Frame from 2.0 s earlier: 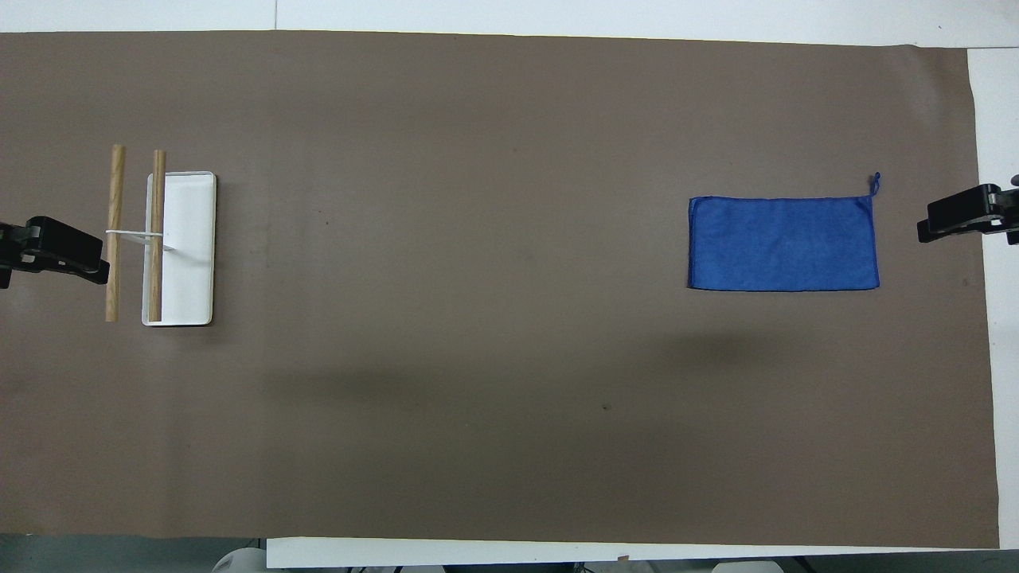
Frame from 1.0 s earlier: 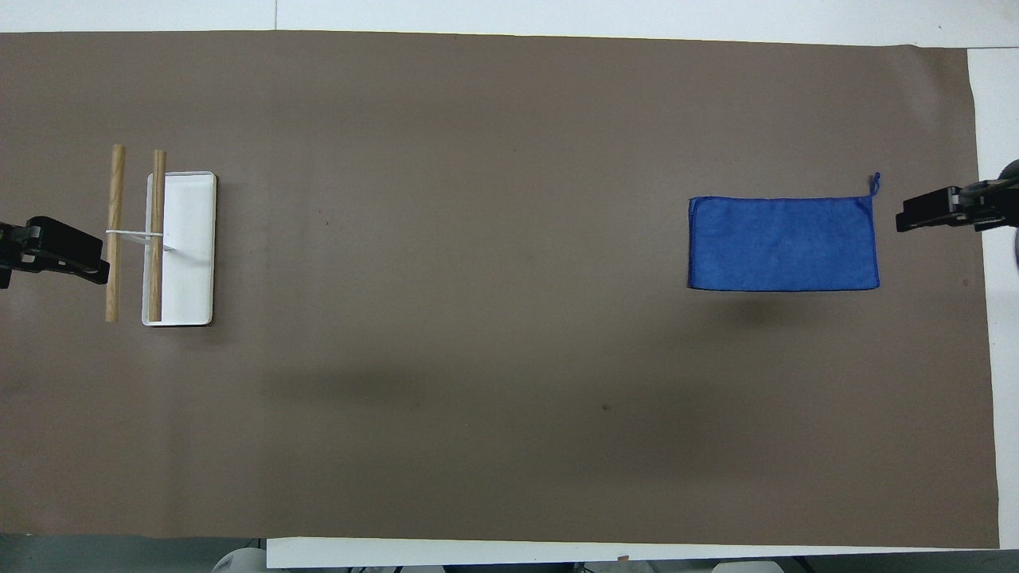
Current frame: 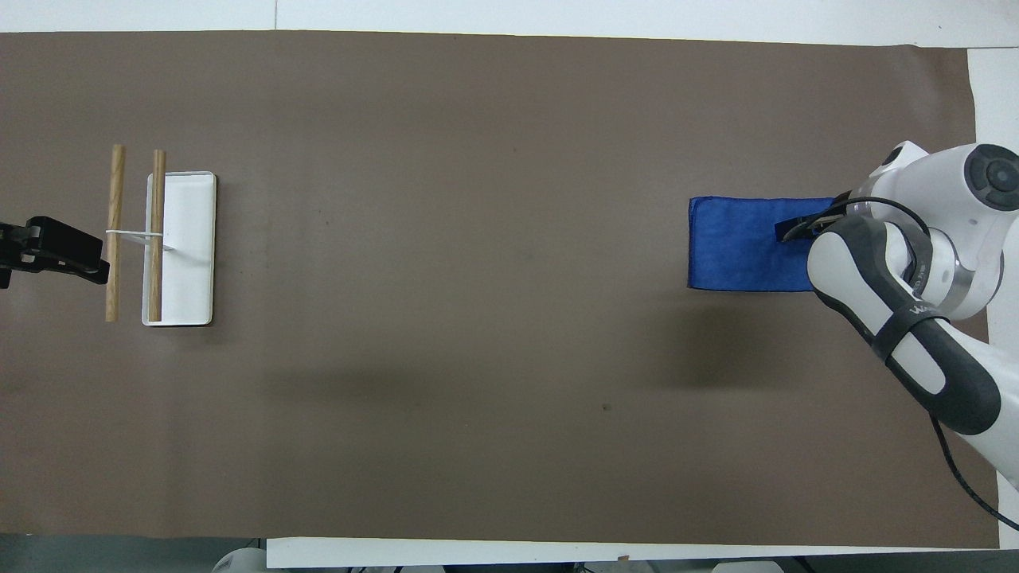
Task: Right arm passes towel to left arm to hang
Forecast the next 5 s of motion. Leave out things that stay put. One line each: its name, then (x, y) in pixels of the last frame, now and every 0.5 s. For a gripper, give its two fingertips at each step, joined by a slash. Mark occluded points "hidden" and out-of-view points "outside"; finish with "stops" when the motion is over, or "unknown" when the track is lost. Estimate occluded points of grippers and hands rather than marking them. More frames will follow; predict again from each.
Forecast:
blue towel: (783, 244) (785, 242) (780, 240) (745, 242) (605, 254) (446, 249) (349, 254) (328, 258) stops
robot's left gripper: (101, 274)/(9, 279) (101, 274)/(9, 279) (101, 274)/(10, 279) (134, 242)/(56, 282) (193, 241)/(161, 311) (249, 249)/(249, 321) (295, 234)/(305, 307) (292, 215)/(309, 286) (309, 216)/(321, 256) (319, 229)/(320, 231) (319, 224)/(319, 225)
robot's right gripper: (831, 227)/(778, 235) (820, 230)/(781, 236) (802, 235)/(793, 236) (770, 235)/(761, 234) (618, 239)/(609, 232) (461, 221)/(456, 209) (359, 227)/(356, 214) stops

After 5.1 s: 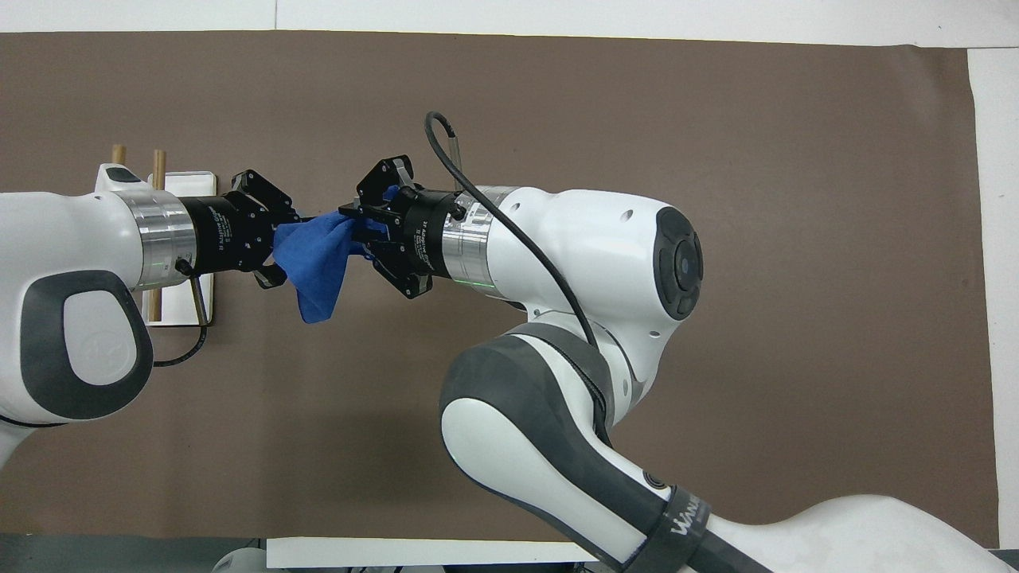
blue towel: (323, 258) (341, 244) (286, 211) (200, 203) (147, 200) (124, 186) (115, 189) (115, 199) (114, 204) (123, 207) (150, 205)
robot's left gripper: (318, 223)/(319, 224) (313, 205)/(313, 207) (251, 178)/(252, 179) (146, 167)/(147, 169) (69, 151)/(70, 153) (20, 138)/(20, 140) (17, 159)/(18, 161) (6, 199)/(6, 200) outside outside outside
robot's right gripper: (353, 230)/(349, 213) (377, 257)/(350, 184) (533, 256)/(481, 220) (833, 223)/(764, 218) (962, 232)/(881, 225) (938, 235)/(862, 224) (960, 221)/(874, 221) (961, 223)/(878, 220) stops

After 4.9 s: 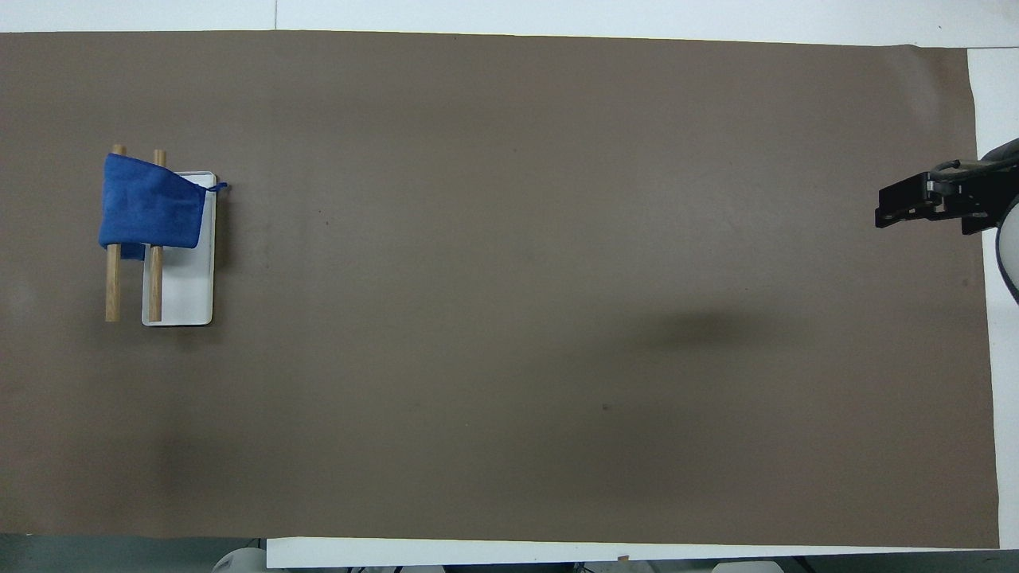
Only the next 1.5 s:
robot's left gripper: outside (11, 164)/outside (100, 241)/(12, 264) (113, 265)/(25, 273)

